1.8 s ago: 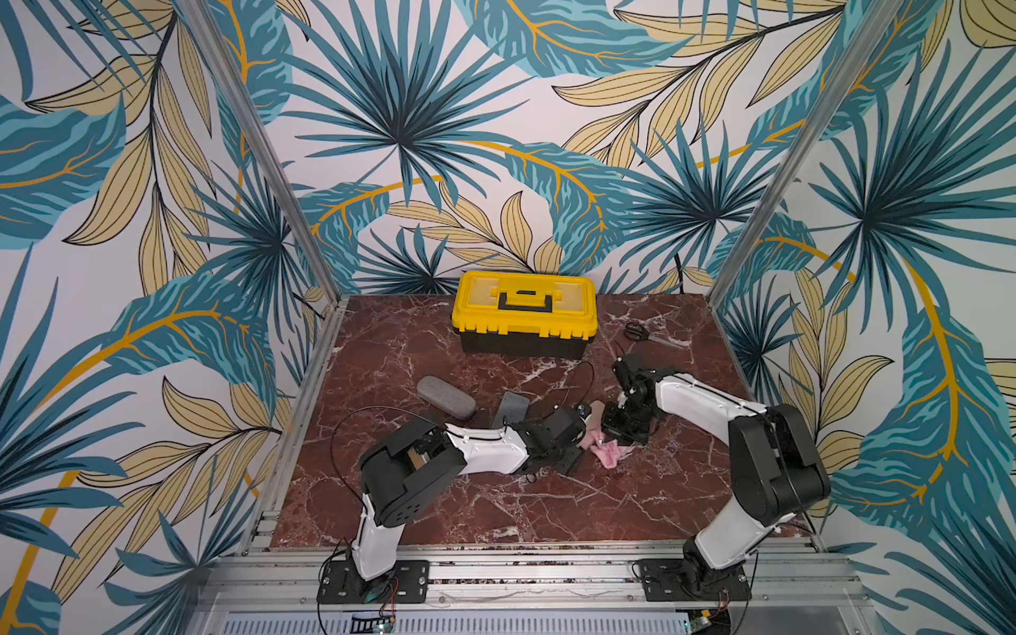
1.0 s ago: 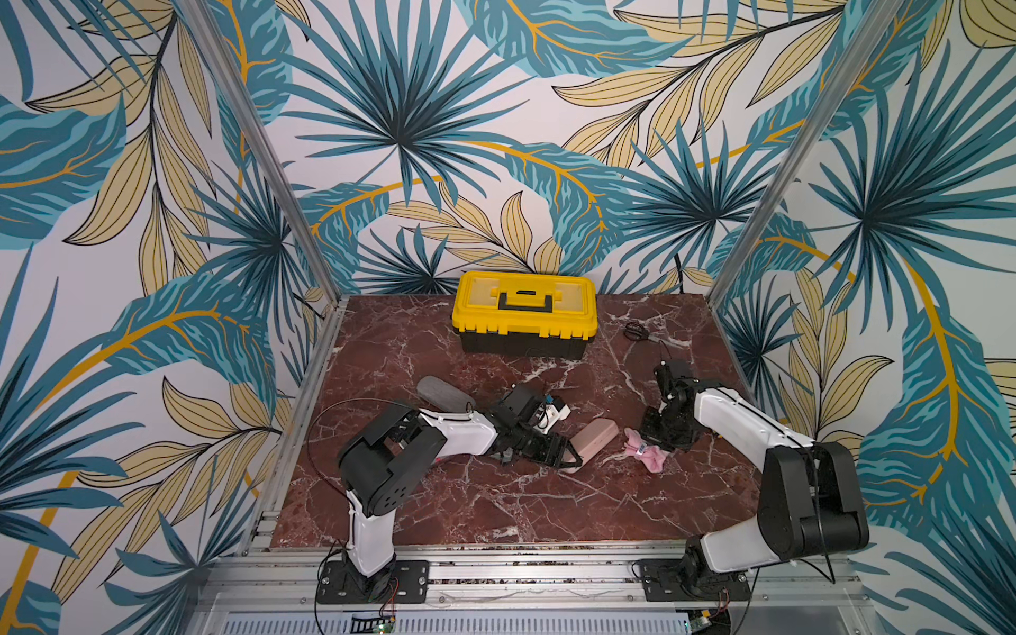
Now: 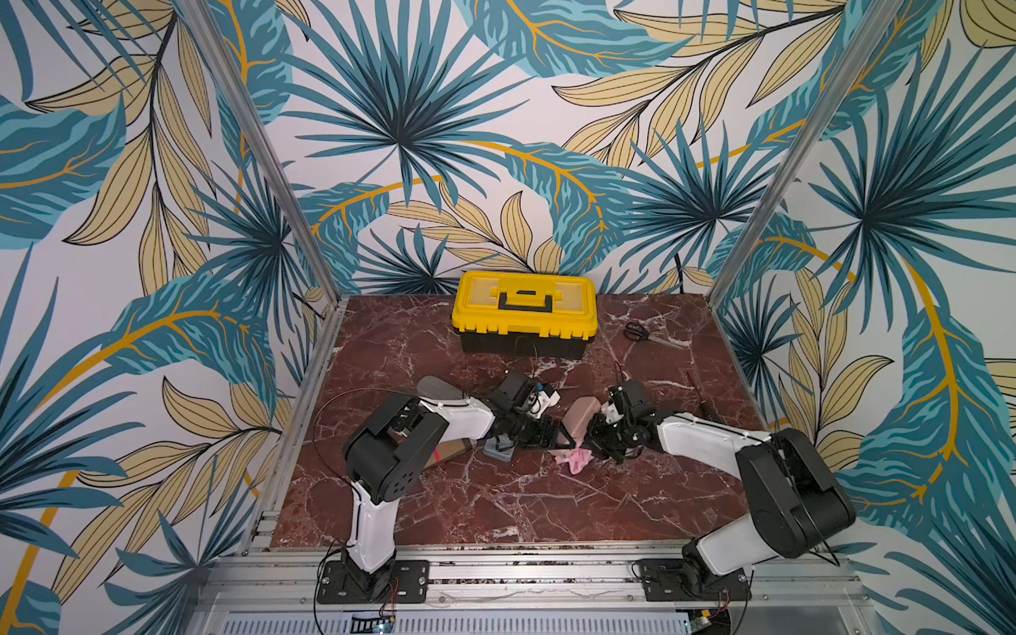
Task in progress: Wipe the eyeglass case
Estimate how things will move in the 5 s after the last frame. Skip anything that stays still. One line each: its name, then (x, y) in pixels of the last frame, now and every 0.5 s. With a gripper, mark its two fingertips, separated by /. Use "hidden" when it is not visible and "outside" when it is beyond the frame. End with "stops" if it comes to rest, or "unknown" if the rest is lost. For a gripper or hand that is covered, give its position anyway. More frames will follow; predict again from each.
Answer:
pink cloth: (576, 459) (572, 463) (574, 459) (591, 435) (579, 456) (600, 424) (591, 442) (593, 424) (574, 463) (586, 446) (591, 436)
robot's right gripper: (577, 443)/(580, 446) (586, 429)/(590, 432) (576, 444)/(579, 447) (591, 422)/(594, 425) (578, 445)/(581, 448) (592, 422)/(595, 424) (579, 445)/(583, 447) (595, 412)/(598, 414) (575, 455)/(578, 456) (594, 409)/(598, 411) (580, 449)/(584, 451)

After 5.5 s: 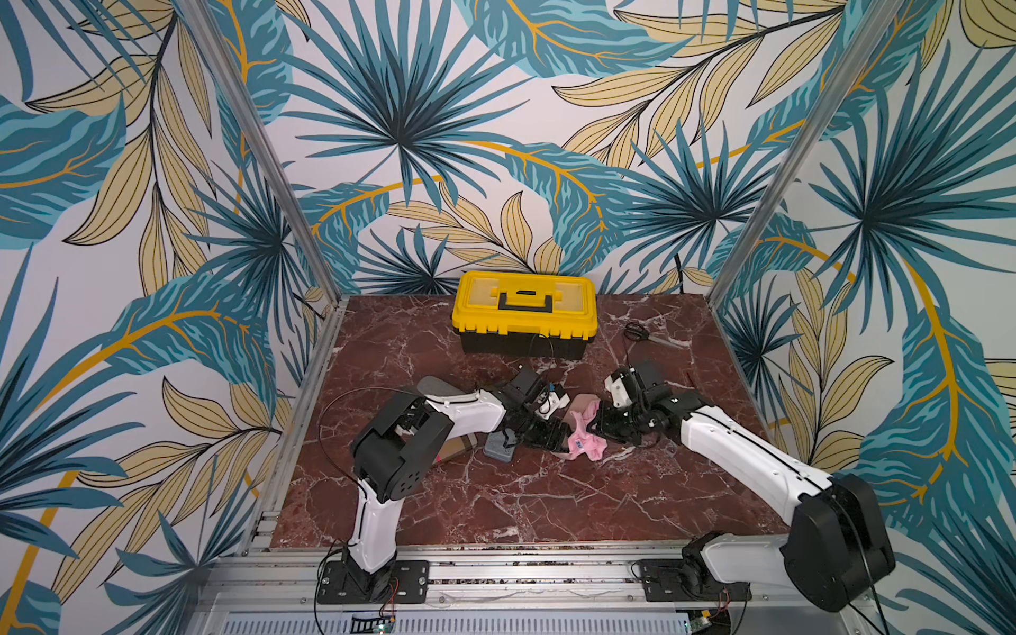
pink eyeglass case: (578, 424) (578, 430) (608, 418) (639, 416) (651, 416) (649, 425) (646, 427) (668, 433) stops
pink cloth: (586, 438) (608, 384) (667, 402) (676, 410) (676, 410) (668, 413) (611, 414) (635, 429) (629, 421) (620, 423) (616, 424)
robot's left gripper: (557, 449)/(578, 452) (556, 452)/(579, 456) (584, 443)/(612, 447) (622, 442)/(651, 445) (624, 443)/(655, 447) (591, 427)/(632, 440) (493, 401)/(534, 411) (493, 419)/(531, 430) (503, 426)/(540, 439) (485, 416)/(523, 430) (498, 419)/(528, 430)
robot's right gripper: (588, 429)/(592, 430) (612, 374)/(617, 376) (672, 391)/(677, 393) (691, 405)/(695, 408) (682, 404)/(687, 407) (676, 405)/(680, 408) (614, 404)/(618, 406) (640, 420)/(644, 422) (633, 414)/(637, 416) (620, 421)/(625, 422) (618, 417)/(623, 419)

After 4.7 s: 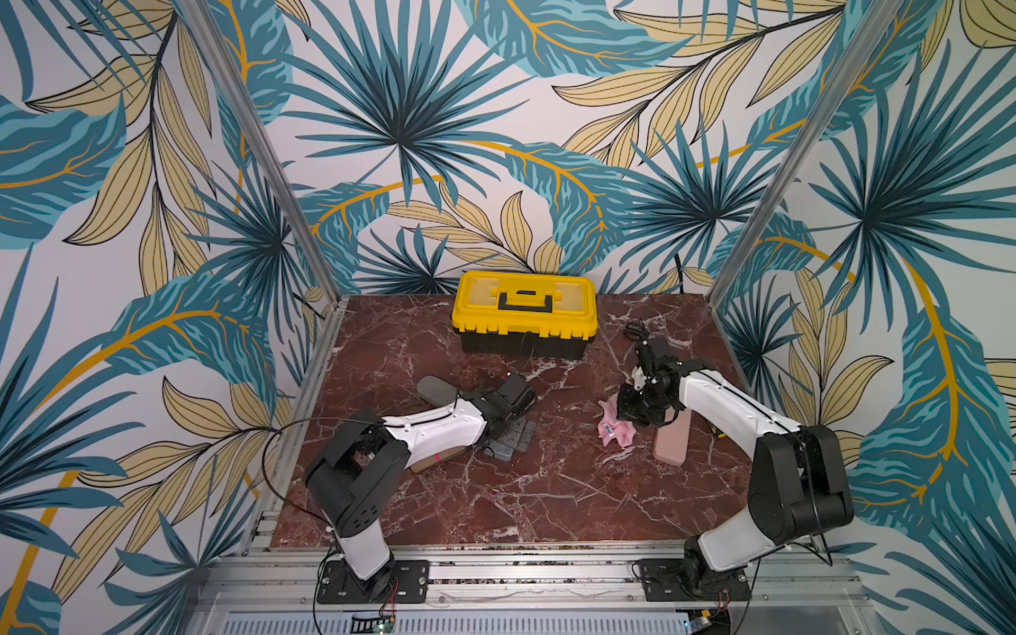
blue-gray rectangular eyeglass case: (506, 427) (518, 430) (539, 449) (550, 458) (544, 462) (538, 464) (538, 462) (542, 461) stops
pink cloth: (616, 424) (616, 424) (616, 428) (603, 438) (575, 457) (556, 466) (553, 460) (563, 445) (560, 433) (526, 432) (534, 432)
robot's left gripper: (487, 420)/(523, 434) (509, 420)/(533, 431) (543, 442)/(561, 466) (529, 445)/(555, 477) (524, 457)/(546, 483) stops
robot's right gripper: (618, 417)/(623, 419) (618, 417)/(623, 419) (620, 421)/(624, 422) (615, 423)/(620, 425) (568, 454)/(573, 455) (583, 436)/(588, 436) (577, 434)/(581, 434) (556, 442)/(560, 443) (542, 434)/(546, 435) (545, 421)/(549, 420) (548, 431)/(552, 431)

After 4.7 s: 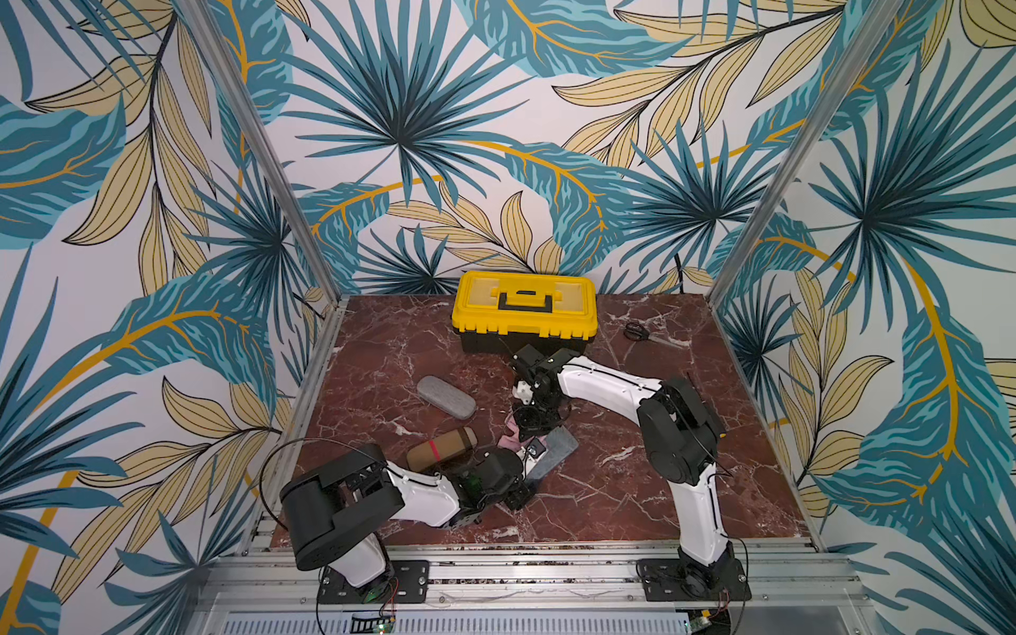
blue-gray rectangular eyeglass case: (546, 456) (543, 452) (542, 449) (542, 446) (539, 438) (537, 433) (537, 432) (544, 439) (549, 443) (558, 448) (561, 445)
pink cloth: (513, 432) (549, 432) (580, 434) (586, 442) (572, 443) (558, 456) (563, 438) (551, 429) (588, 424) (566, 415) (573, 411)
robot's left gripper: (519, 458)/(538, 481) (516, 456)/(536, 478) (517, 456)/(538, 476) (514, 452)/(536, 471) (517, 450)/(538, 468) (514, 444)/(537, 460) (516, 445)/(539, 461) (522, 451)/(544, 468) (522, 452)/(545, 470) (531, 464)/(560, 487) (552, 443)/(583, 471)
robot's right gripper: (522, 441)/(526, 440) (586, 424)/(590, 423) (562, 413)/(566, 412) (586, 442)/(591, 442) (571, 423)/(576, 424) (544, 449)/(548, 450) (555, 440)/(559, 440) (546, 416)/(550, 416) (595, 404)/(599, 404) (573, 411)/(577, 411) (552, 399)/(556, 399)

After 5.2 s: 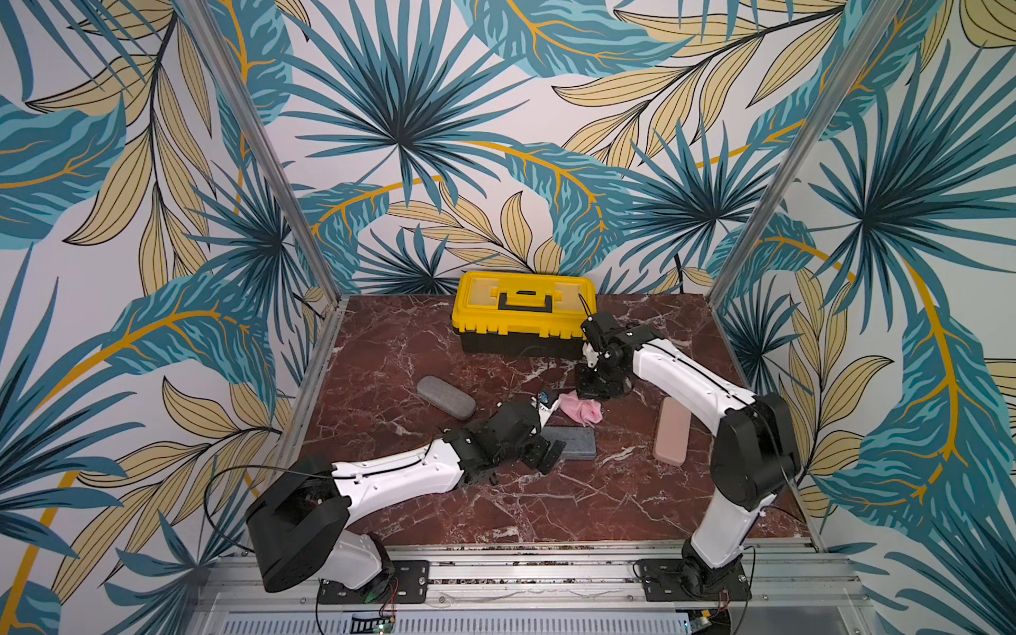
pink cloth: (579, 410) (592, 432) (601, 447) (600, 438) (599, 441) (587, 445) (562, 457) (565, 449) (586, 427) (575, 420) (522, 430)
robot's left gripper: (530, 418)/(563, 445) (536, 424)/(562, 453) (534, 435)/(559, 466) (531, 429)/(553, 464) (538, 430)/(554, 466) (532, 441)/(546, 466) stops
robot's right gripper: (579, 397)/(584, 397) (607, 448)/(612, 449) (601, 435)/(606, 436) (602, 425)/(607, 425) (601, 426)/(606, 426) (600, 426)/(604, 427) (563, 444)/(567, 446) (562, 435)/(566, 435) (586, 416)/(590, 416) (571, 411)/(576, 412) (524, 427)/(529, 427)

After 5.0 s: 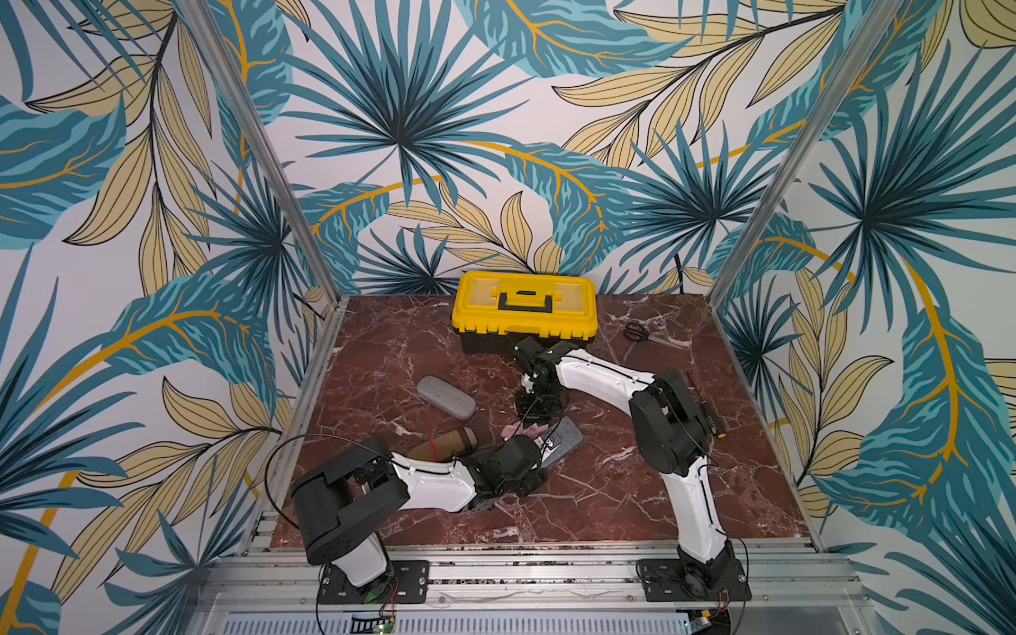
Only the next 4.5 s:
blue-gray rectangular eyeglass case: (552, 448) (556, 451) (549, 441) (549, 443) (549, 444) (543, 438) (541, 435) (540, 437) (576, 449) (557, 441)
pink cloth: (522, 430) (568, 416) (586, 425) (567, 415) (584, 437) (557, 472) (573, 435) (559, 462) (603, 418) (586, 425)
robot's left gripper: (526, 445)/(543, 469) (527, 449)/(545, 473) (521, 444)/(539, 465) (521, 448)/(540, 469) (522, 448)/(542, 467) (521, 447)/(542, 465) (519, 444)/(541, 461) (520, 444)/(542, 462) (551, 458)/(572, 469) (538, 454)/(556, 456)
robot's right gripper: (524, 426)/(529, 426) (571, 413)/(576, 414) (574, 417)/(579, 417) (566, 417)/(569, 417) (581, 419)/(585, 420) (552, 459)/(556, 461) (570, 425)/(575, 426) (554, 449)/(558, 450) (605, 411)/(610, 412) (585, 416)/(589, 418)

